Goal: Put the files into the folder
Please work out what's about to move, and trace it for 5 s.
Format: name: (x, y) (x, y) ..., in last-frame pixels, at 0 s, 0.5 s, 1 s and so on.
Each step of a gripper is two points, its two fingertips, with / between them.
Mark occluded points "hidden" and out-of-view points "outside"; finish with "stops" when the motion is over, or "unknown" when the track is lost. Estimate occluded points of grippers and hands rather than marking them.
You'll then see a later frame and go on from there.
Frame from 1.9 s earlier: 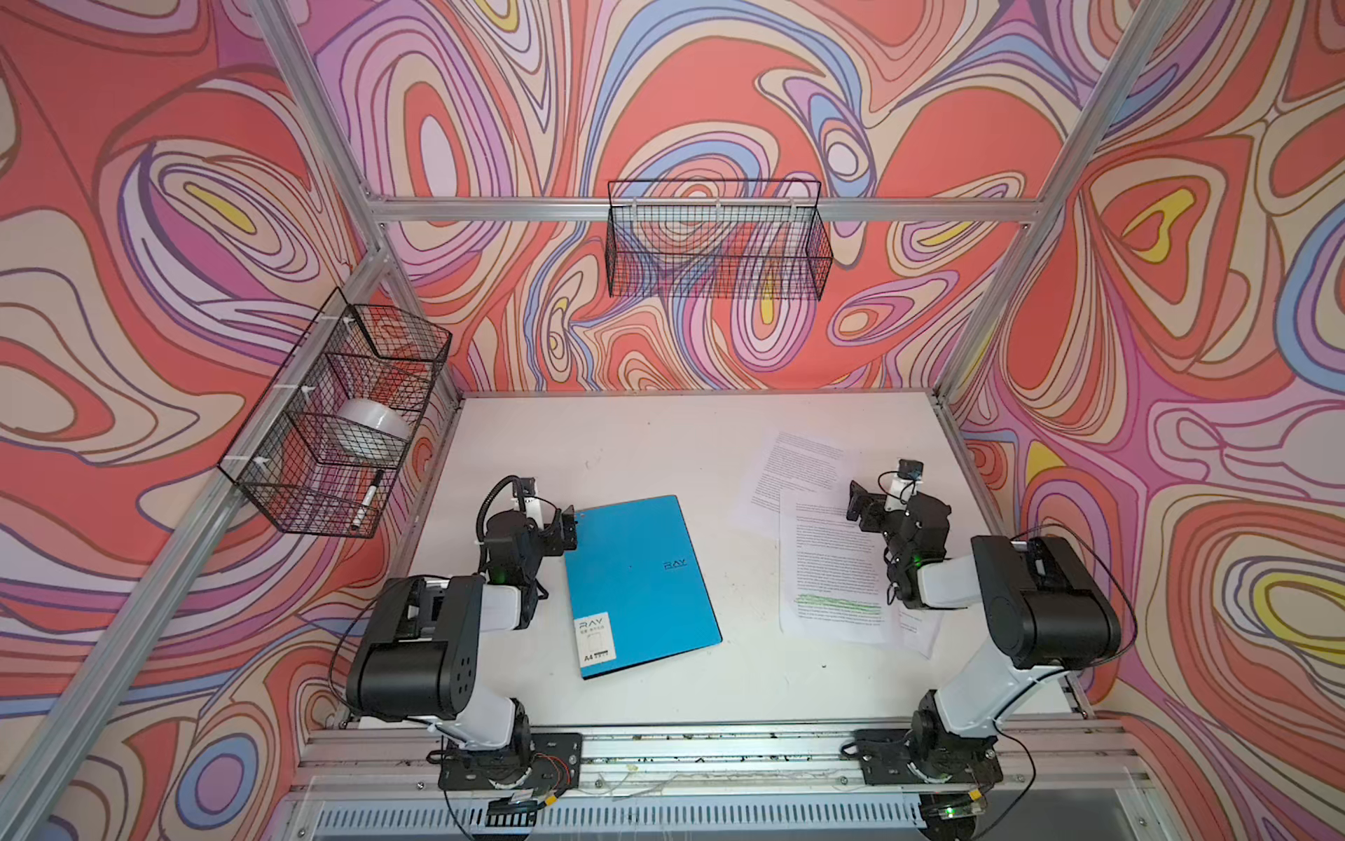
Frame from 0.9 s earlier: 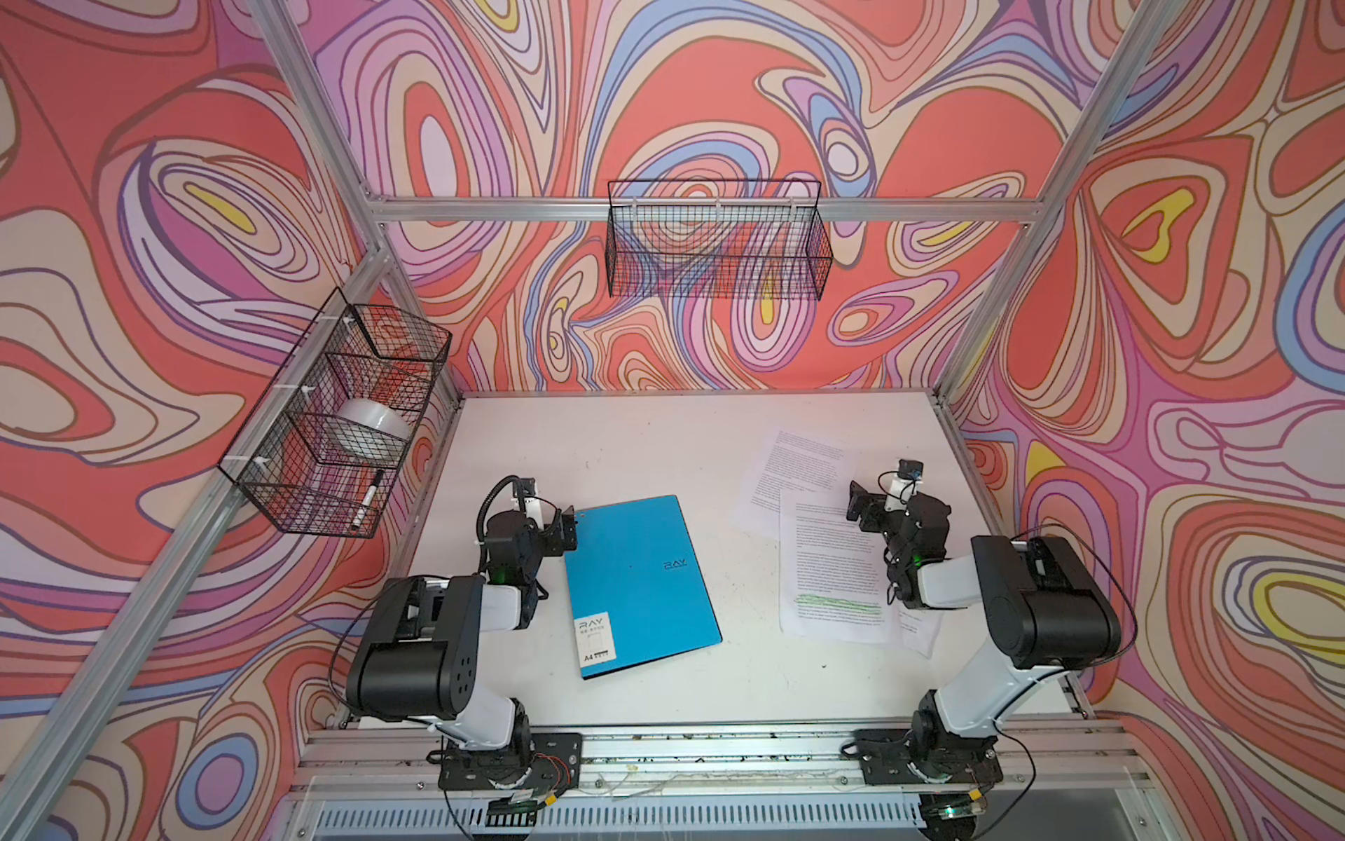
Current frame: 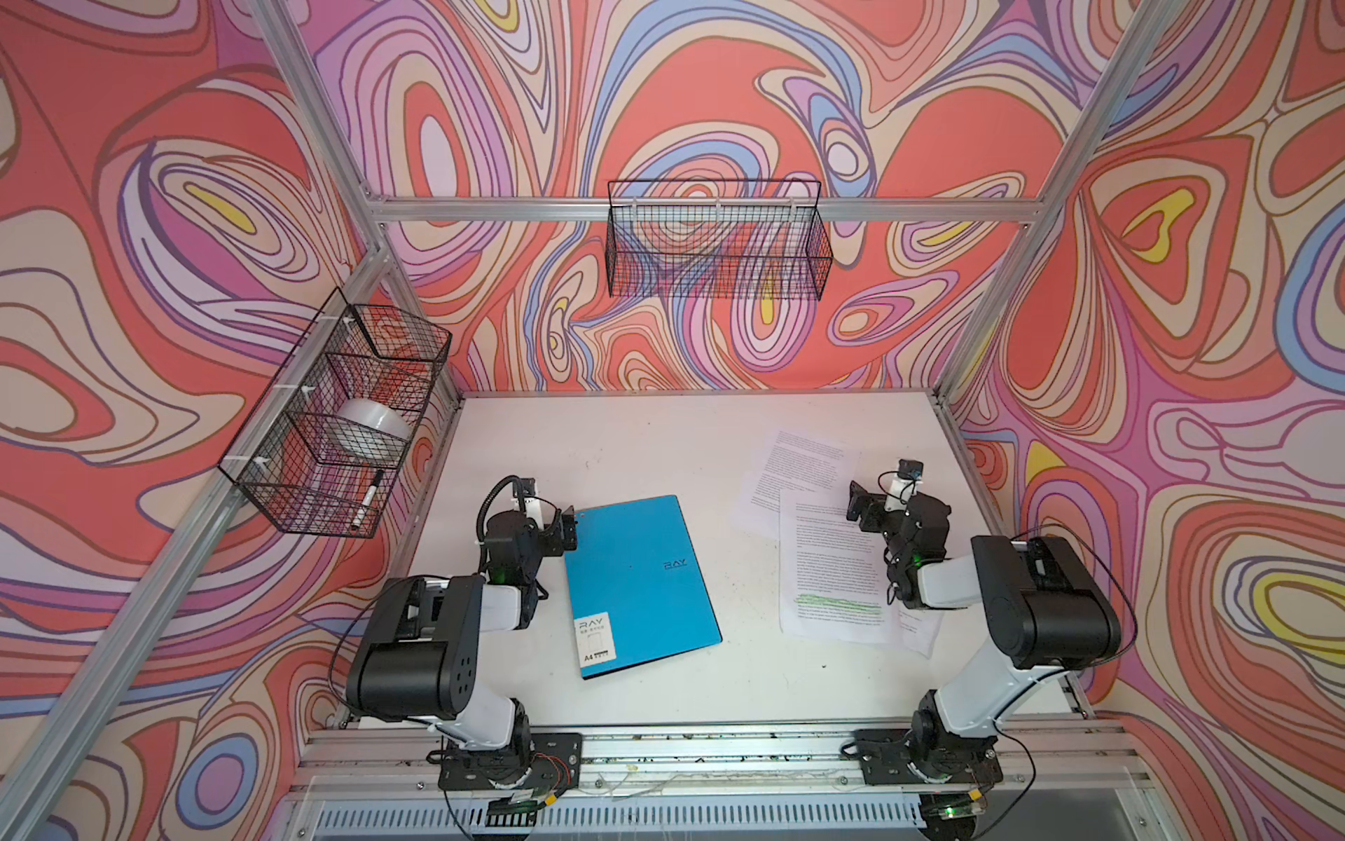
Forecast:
blue folder with black interior: (639, 582) (639, 582) (639, 582) (639, 582) (639, 582) (639, 582) (639, 582) (639, 582) (639, 581) (643, 561) (647, 538)
robot's left gripper: (521, 510)/(571, 510) (521, 510)/(571, 510) (517, 485)/(568, 485) (534, 465)/(590, 465) (549, 519)/(602, 513) (528, 498)/(584, 495) (531, 489)/(586, 487) stops
robot's right gripper: (851, 484)/(898, 488) (850, 485)/(897, 488) (866, 442)/(914, 451) (835, 446)/(868, 459) (773, 529)/(812, 532) (685, 652)/(727, 618) (629, 676)/(668, 629) (618, 681)/(653, 631) (607, 677)/(640, 627) (604, 646)/(640, 601) (603, 608)/(642, 570)

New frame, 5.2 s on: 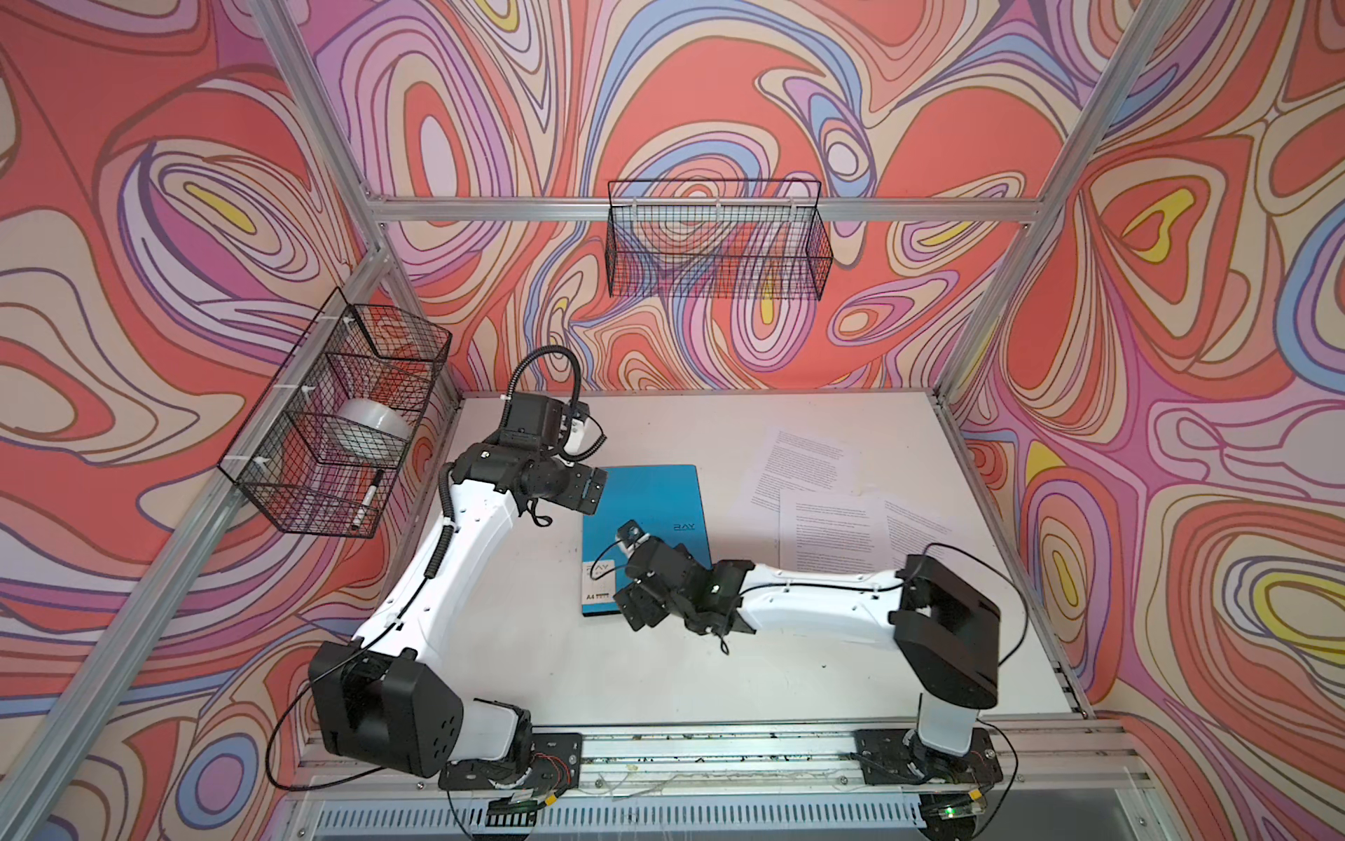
robot's left gripper: (545, 470)/(598, 489) (582, 552)/(605, 605) (593, 566)/(608, 622) (601, 558)/(613, 612) (603, 553)/(614, 604) (602, 541)/(616, 591) (601, 542)/(614, 591) (599, 538)/(614, 586) (599, 537)/(614, 584) (601, 535)/(615, 583) (580, 532)/(606, 580)
robot's right gripper: (619, 597)/(662, 563) (696, 516)/(743, 510) (712, 512)/(753, 519) (710, 513)/(747, 522) (707, 519)/(741, 528) (699, 532)/(729, 542) (694, 539)/(721, 550) (691, 544)/(716, 558) (687, 543)/(710, 558) (684, 540)/(704, 556) (681, 533)/(699, 551)

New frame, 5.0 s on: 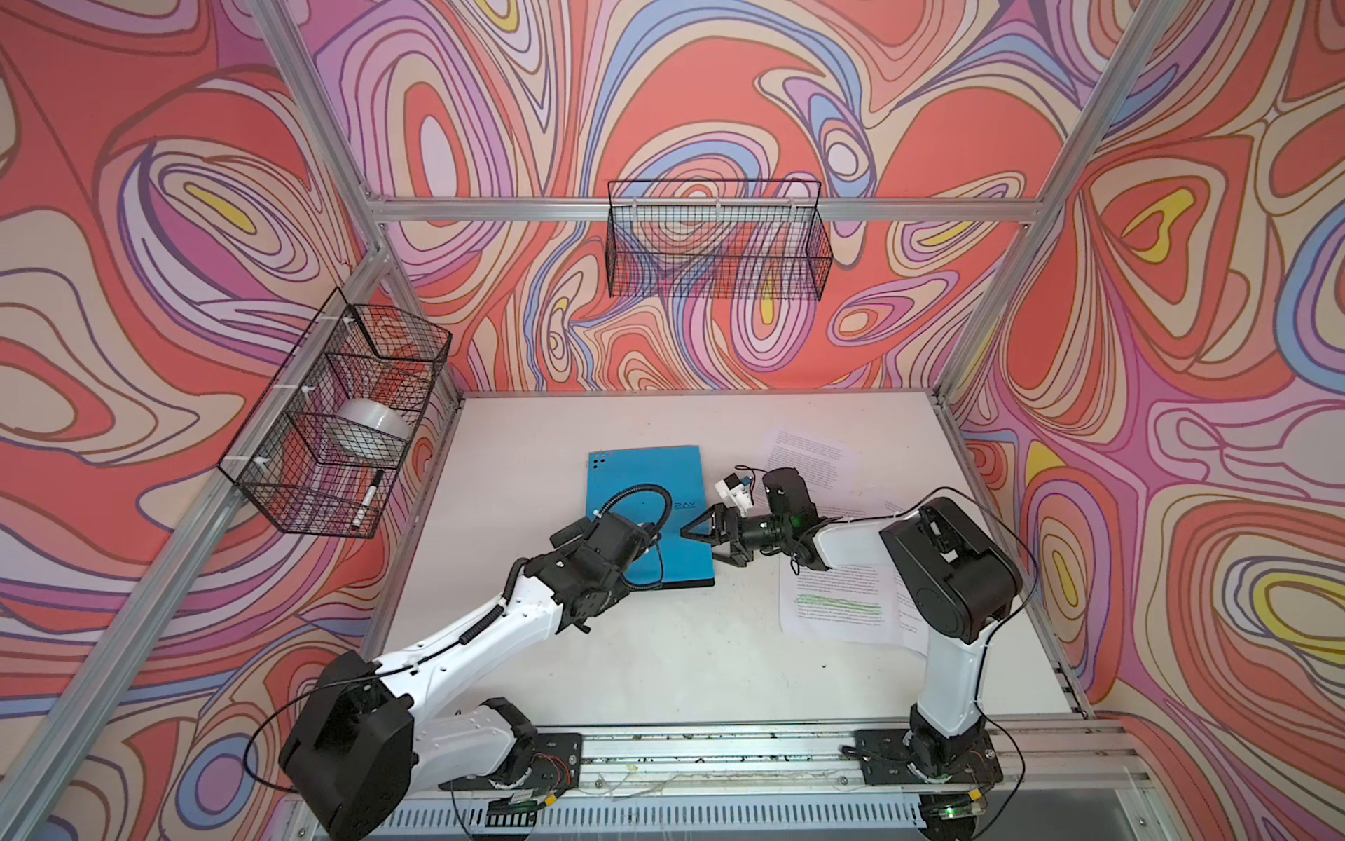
blue folder with black interior: (647, 519) (644, 516) (639, 512) (633, 510) (627, 509) (620, 509) (621, 514) (622, 519) stops
robot's left gripper: (577, 530)/(604, 578) (566, 442)/(618, 471) (587, 428)/(640, 438) (585, 427)/(639, 433) (564, 430)/(614, 434) (560, 443)/(584, 445) (544, 455)/(546, 455) (549, 466)/(551, 465) (559, 468)/(561, 467) (549, 469)/(559, 466) (523, 471)/(559, 464)
robot's right gripper: (681, 532)/(699, 550) (676, 505)/(691, 524) (636, 474)/(649, 487) (603, 476)/(614, 490) (590, 477)/(597, 491) (586, 484)/(593, 497) (610, 494)/(634, 501) (641, 522)/(673, 525) (660, 521)/(693, 524) stops

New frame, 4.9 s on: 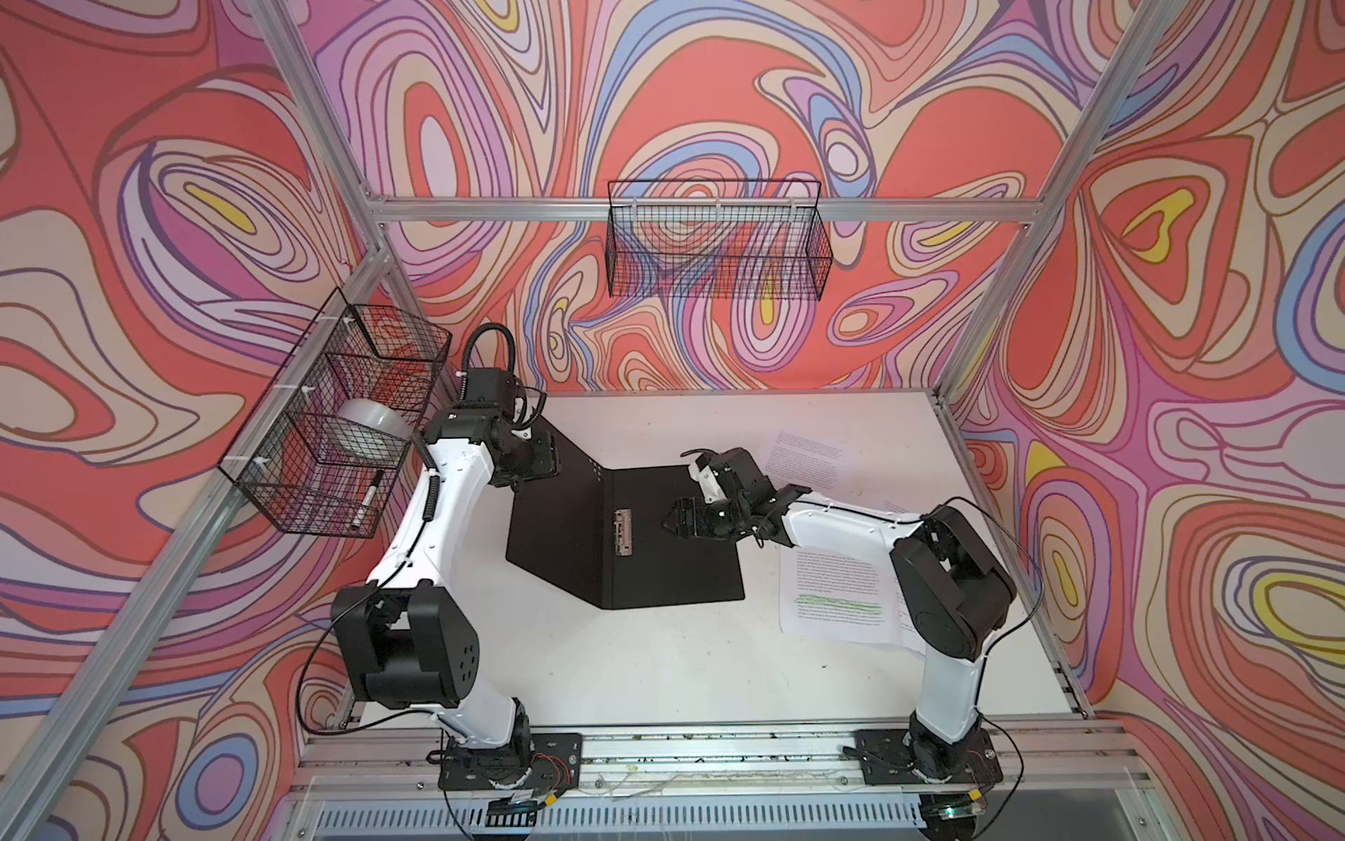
robot's left gripper: (525, 471)/(559, 464) (530, 472)/(559, 466) (549, 471)/(564, 467) (556, 472)/(558, 471) (556, 476)/(559, 475) stops
robot's right gripper: (661, 525)/(693, 528) (655, 528)/(682, 531) (624, 544)/(645, 544) (619, 549)/(633, 550) stops

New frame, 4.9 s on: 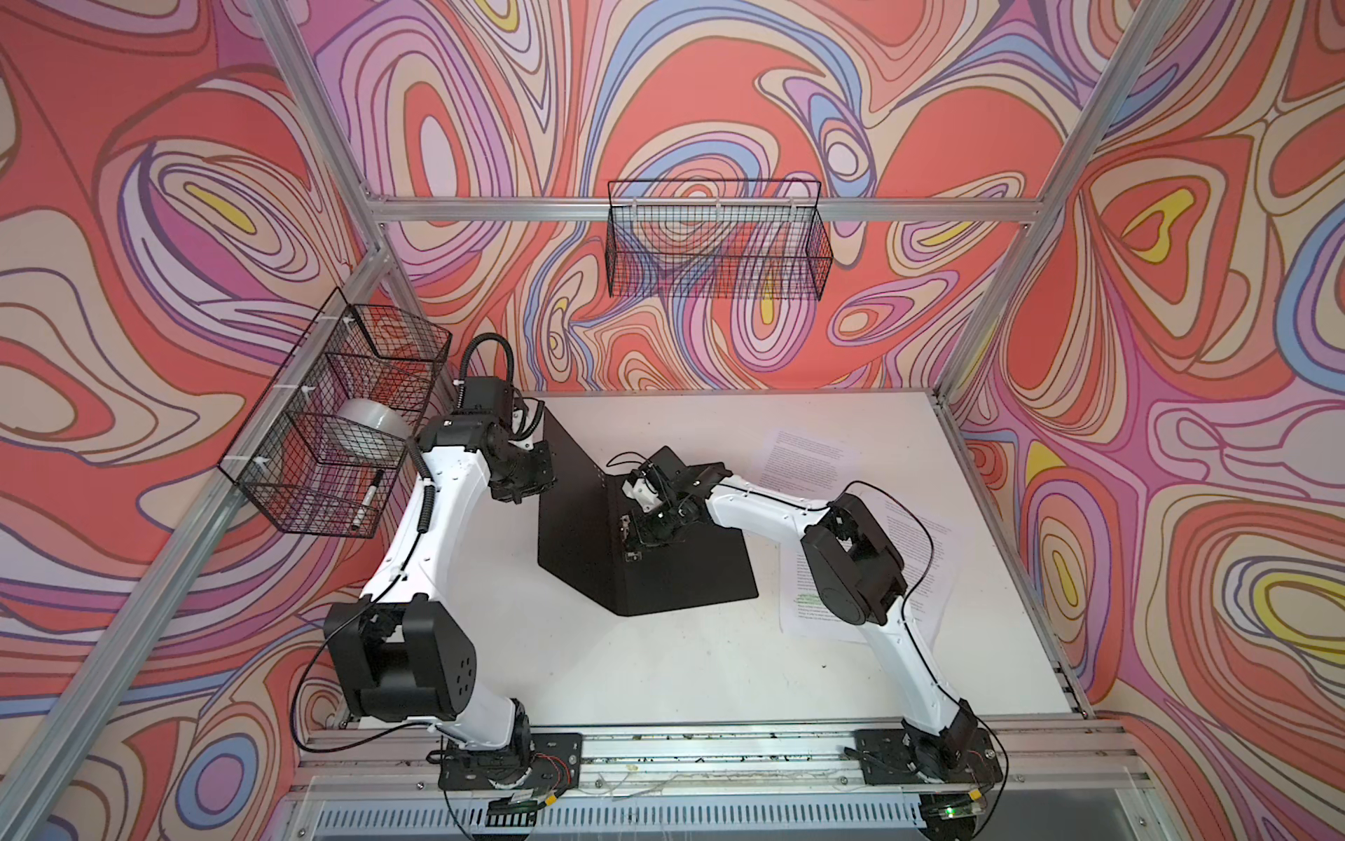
blue folder with black interior: (633, 524) (631, 528) (624, 530) (620, 534) (615, 539) (609, 545) stops
robot's left gripper: (551, 483)/(553, 482) (551, 483)/(553, 482) (538, 482)/(547, 480) (515, 478)/(550, 474) (502, 476)/(551, 472) (500, 459)/(553, 456) (524, 478)/(572, 475) (528, 482)/(575, 479) (532, 485)/(579, 482) (536, 489)/(581, 486) (536, 475)/(583, 475)
robot's right gripper: (626, 549)/(628, 548) (619, 541)/(629, 541) (614, 527)/(629, 527) (629, 529)/(643, 528) (633, 532)/(647, 531) (631, 541)/(641, 540) (612, 556)/(621, 556) (598, 541)/(607, 540) (602, 519)/(610, 519) (603, 500)/(611, 501) (616, 484)/(629, 484)

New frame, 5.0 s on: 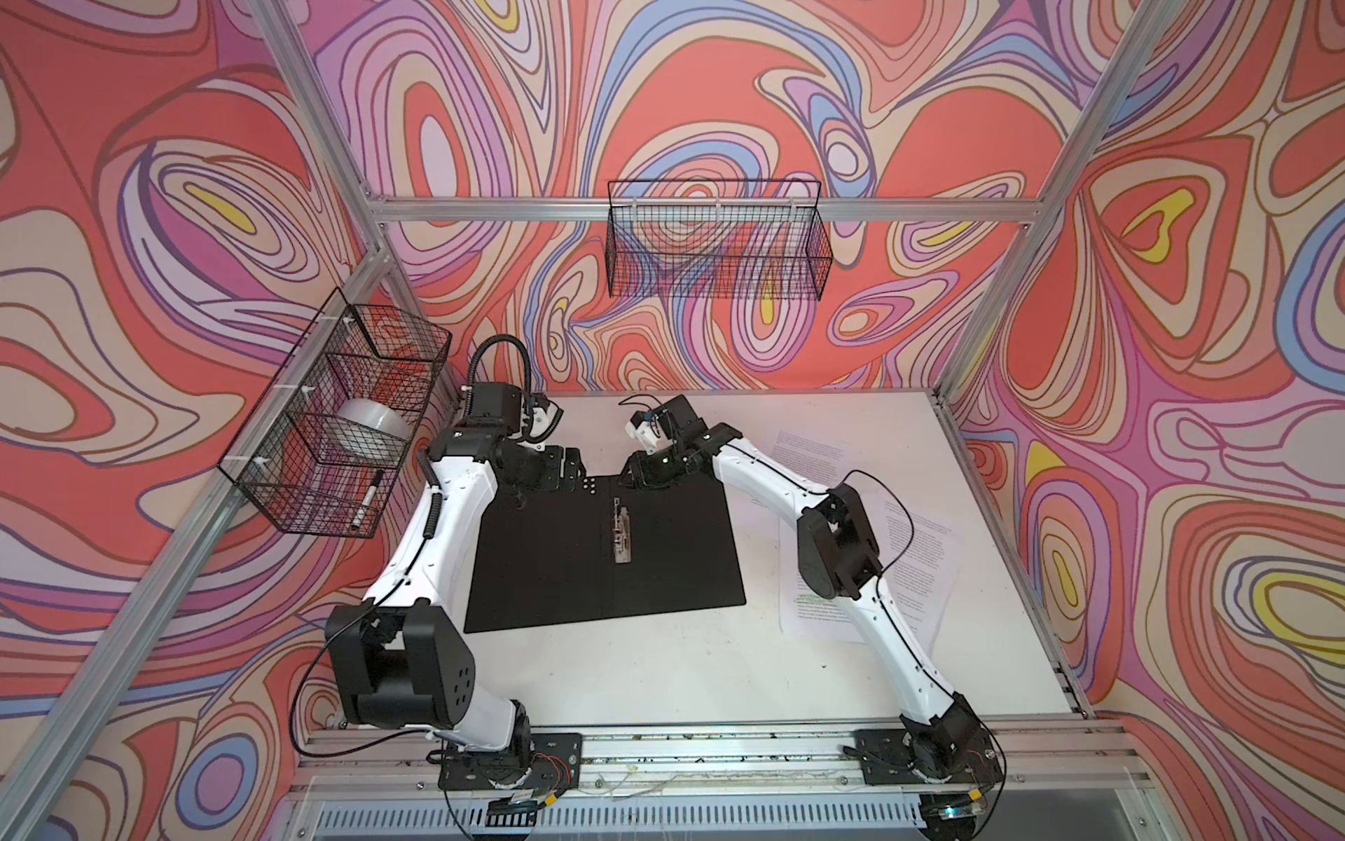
robot's left gripper: (536, 475)/(583, 475) (610, 465)/(658, 489) (660, 493)/(702, 518) (706, 507)/(748, 525) (726, 508)/(769, 526) (752, 533)/(794, 554) (757, 546)/(800, 560) (764, 549)/(806, 561) stops
robot's right gripper: (616, 484)/(629, 484) (765, 474)/(795, 478) (879, 540)/(916, 560) (881, 545)/(916, 568) (876, 534)/(910, 555) (871, 553)/(905, 572) (858, 547)/(888, 567) (885, 549)/(914, 573) (874, 546)/(900, 570) (865, 543)/(887, 565) (863, 544)/(882, 565)

